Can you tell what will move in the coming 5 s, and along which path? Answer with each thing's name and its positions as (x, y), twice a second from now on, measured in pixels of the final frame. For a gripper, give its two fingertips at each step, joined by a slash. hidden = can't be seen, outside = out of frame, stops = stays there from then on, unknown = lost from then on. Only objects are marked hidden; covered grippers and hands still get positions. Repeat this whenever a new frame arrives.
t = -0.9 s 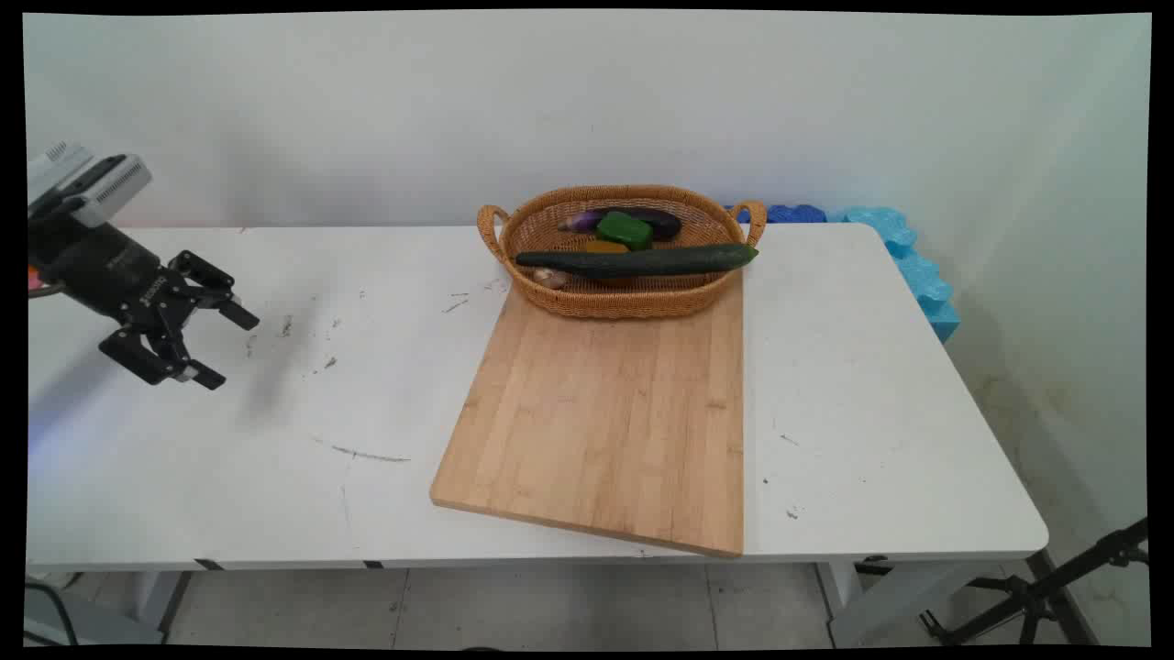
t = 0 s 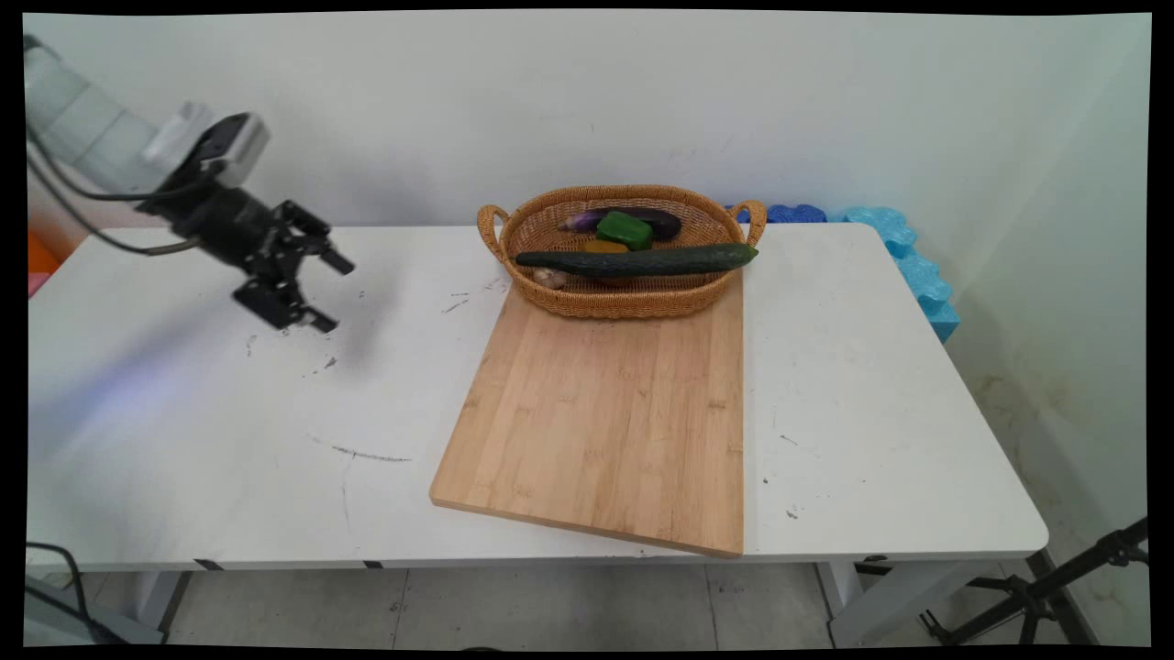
dark green cucumber: (637, 262) (637, 262) (637, 262) (637, 262) (637, 262) (637, 262) (637, 260) (639, 252) (646, 242) (654, 228) (661, 214)
black two-finger gripper: (349, 269)/(330, 328) (426, 244)/(410, 301) (503, 218)/(490, 274) (571, 201)/(560, 255) (599, 215)/(591, 267) (627, 230)/(621, 279) (647, 243)/(644, 287) (647, 248)/(646, 284) (653, 241)/(651, 277) (659, 229)/(657, 266) (665, 218)/(663, 255)

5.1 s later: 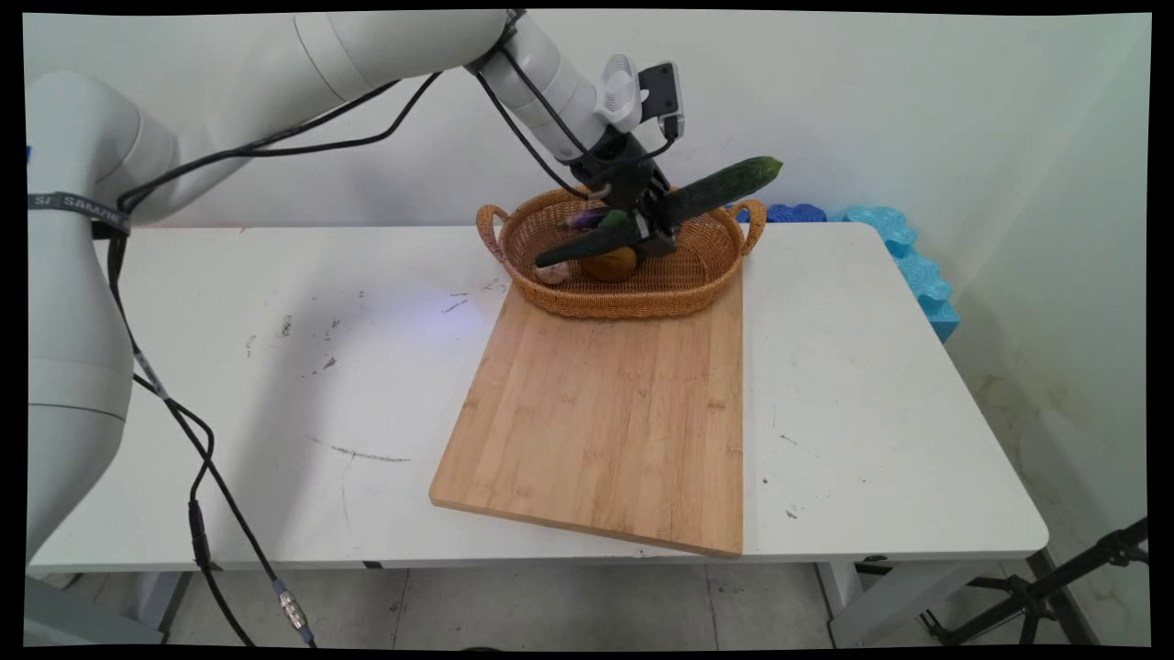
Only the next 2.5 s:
dark green cucumber: (662, 213) (671, 225) (658, 273) (625, 348) (583, 405) (575, 434)
black two-finger gripper: (666, 216)/(664, 253) (674, 229)/(674, 267) (659, 280)/(658, 321) (625, 359)/(622, 403) (581, 416)/(576, 460) (575, 444)/(569, 486)

